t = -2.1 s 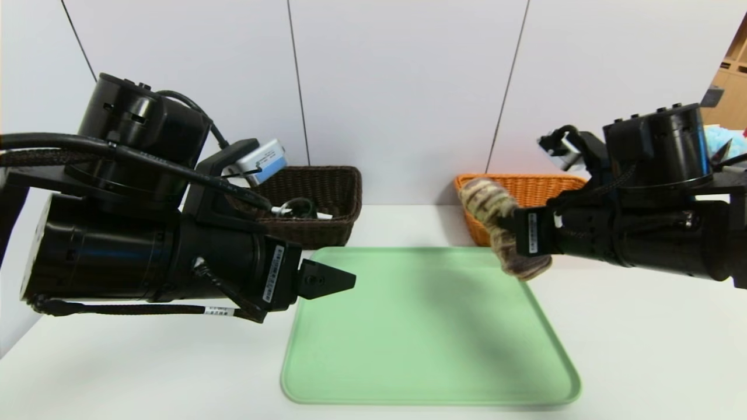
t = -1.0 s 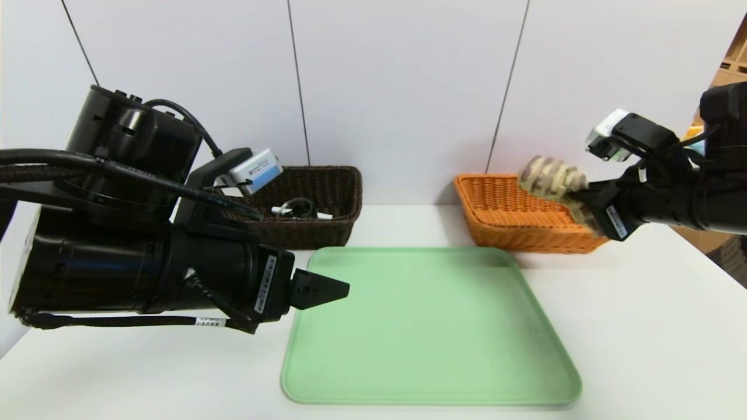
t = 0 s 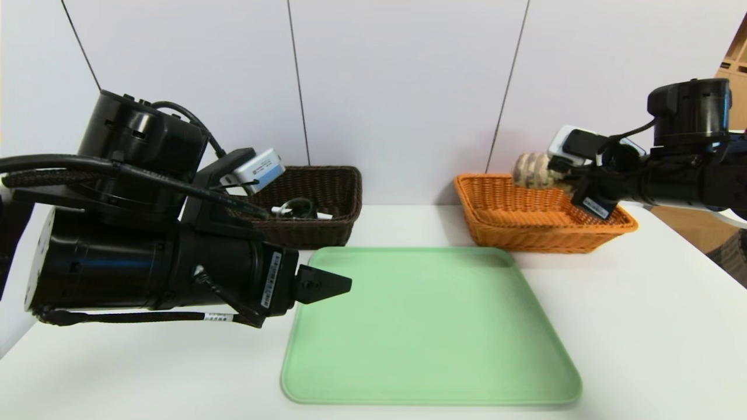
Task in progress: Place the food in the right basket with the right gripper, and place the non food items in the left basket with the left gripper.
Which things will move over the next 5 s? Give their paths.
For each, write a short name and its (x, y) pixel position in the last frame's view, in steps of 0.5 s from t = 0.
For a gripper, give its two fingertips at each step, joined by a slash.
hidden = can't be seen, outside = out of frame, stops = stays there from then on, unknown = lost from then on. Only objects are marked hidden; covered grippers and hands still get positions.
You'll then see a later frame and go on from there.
striped bread roll: (557, 182) (538, 189) (532, 191) (531, 195) (533, 199) (532, 202) (530, 206) stops
robot's left gripper: (290, 262)/(348, 281) (290, 265)/(348, 282) (290, 265)/(347, 282) (290, 264)/(347, 280) (292, 263)/(349, 278) (290, 262)/(346, 276) (291, 260)/(347, 274) (287, 254)/(343, 267) (258, 239)/(314, 248) (192, 231)/(247, 235) (135, 264)/(191, 269)
robot's right gripper: (563, 177)/(564, 175) (542, 184)/(543, 183) (538, 189)/(539, 188) (536, 192)/(537, 191) (534, 193)/(535, 192) (530, 198)/(531, 197) (522, 206)/(535, 190) (522, 204)/(545, 179) (557, 180)/(595, 152) (646, 181)/(709, 151) outside

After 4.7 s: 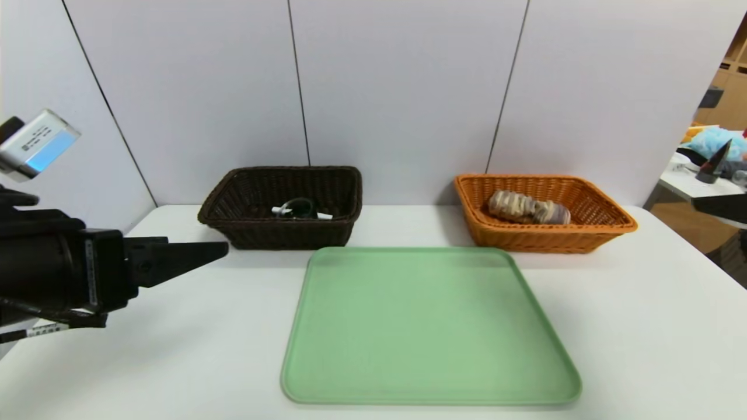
robot's left gripper: (161, 245)/(217, 249) (110, 275)/(166, 279) (49, 323)/(112, 323) (15, 360)/(83, 357) (18, 408)/(79, 416) outside outside outside outside outside outside
robot's right gripper: (712, 206)/outside outside outside outside outside outside stops

